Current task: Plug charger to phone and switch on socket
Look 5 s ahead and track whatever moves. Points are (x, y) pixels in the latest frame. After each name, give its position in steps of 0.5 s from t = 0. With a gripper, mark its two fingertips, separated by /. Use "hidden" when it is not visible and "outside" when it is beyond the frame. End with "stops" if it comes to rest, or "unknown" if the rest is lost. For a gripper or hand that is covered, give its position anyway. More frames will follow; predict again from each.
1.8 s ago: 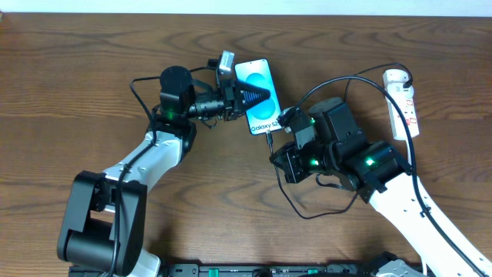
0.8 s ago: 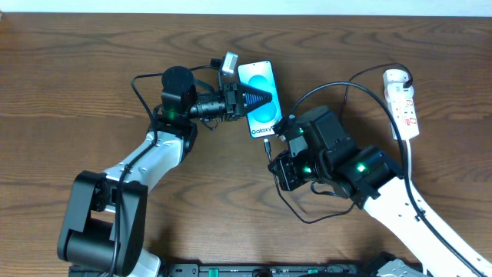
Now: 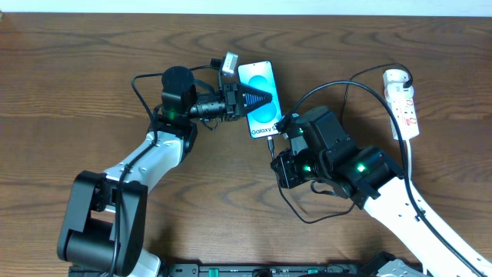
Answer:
robot's right gripper: (273, 165)/(273, 165) (273, 164)/(273, 164) (270, 164)/(270, 164) (270, 164)/(270, 164) (271, 168)/(271, 168) (270, 168)/(270, 168) (270, 168)/(270, 168) (271, 167)/(271, 167) (267, 163)/(267, 163) (270, 154)/(270, 154) (266, 147)/(266, 147)

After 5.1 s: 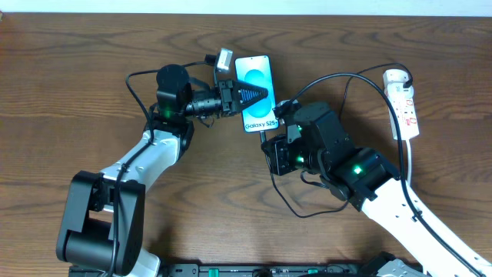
Galaxy phone with blue screen: (256, 93) (260, 94) (259, 93) (258, 92) (260, 94) (263, 95) (278, 92) (301, 85) (310, 93) (301, 115) (296, 121)
black charger cable: (334, 147) (335, 148) (336, 147) (336, 147) (336, 147) (335, 148) (339, 147) (346, 147) (349, 150) (347, 157) (346, 158)
robot's left gripper: (267, 93)/(268, 92) (271, 95)/(271, 95) (269, 92)/(270, 92) (268, 92)/(269, 92) (269, 93)/(269, 93) (266, 91)/(267, 91) (279, 100)/(279, 100) (319, 103)/(320, 102) (316, 102)/(317, 101) (308, 124)/(308, 124) (299, 127)/(307, 123)
robot's right gripper: (264, 145)/(264, 145) (265, 142)/(271, 140) (279, 147)/(293, 143) (263, 138)/(272, 136) (265, 141)/(271, 140) (261, 135)/(261, 135) (305, 141)/(328, 137) (406, 165)/(440, 170) (404, 161)/(439, 169) (382, 150)/(418, 161) (354, 139)/(389, 149)

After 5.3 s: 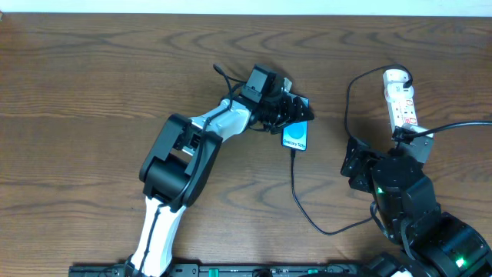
robot's left gripper: (295, 125)/(312, 117) (281, 127)/(304, 117) (254, 122)/(277, 112) (143, 105)/(169, 87) (95, 161)/(136, 147) (91, 187)/(133, 173) (84, 212)/(129, 199) (81, 252)/(130, 247) outside outside outside
robot's right gripper: (352, 139)/(388, 149) (350, 140)/(386, 150) (347, 147)/(392, 159) (327, 138)/(371, 149) (313, 139)/(351, 152) (403, 144)/(405, 145) (429, 118)/(429, 118) (428, 95)/(428, 95) (420, 97)/(420, 97) (419, 96)/(419, 96) (419, 93)/(419, 93)

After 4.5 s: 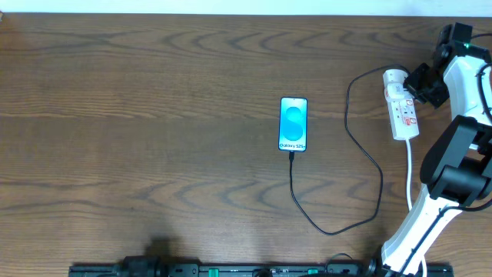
robot's right gripper: (419, 96)/(419, 96) (419, 93)/(419, 93) (413, 102)/(413, 102) (414, 103)/(414, 103) (416, 97)/(416, 97) (410, 102)/(410, 102) (423, 86)/(423, 86) (422, 96)/(422, 96) (417, 98)/(417, 98) (412, 100)/(412, 100) (417, 88)/(417, 88)

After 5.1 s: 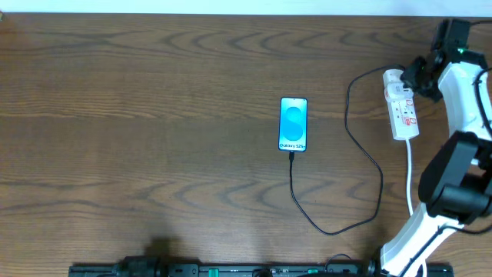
robot's left gripper: outside outside outside outside (82, 256)/(131, 253) (106, 188)/(145, 182) (100, 174)/(137, 165) (104, 165)/(139, 154) (106, 163)/(140, 153) (111, 159)/(144, 150) (117, 162)/(150, 154)
robot's right gripper: (419, 82)/(419, 82) (420, 84)/(420, 84) outside outside outside outside stops

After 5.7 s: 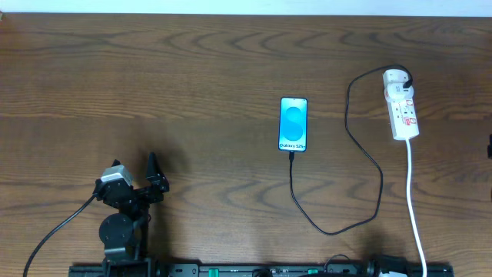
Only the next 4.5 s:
robot's right gripper: outside outside outside (459, 97)/outside (447, 127)/outside (427, 131)/(487, 142) (373, 123)/(421, 121) (365, 148)/(409, 145) (367, 150)/(408, 152) (364, 156)/(405, 158)

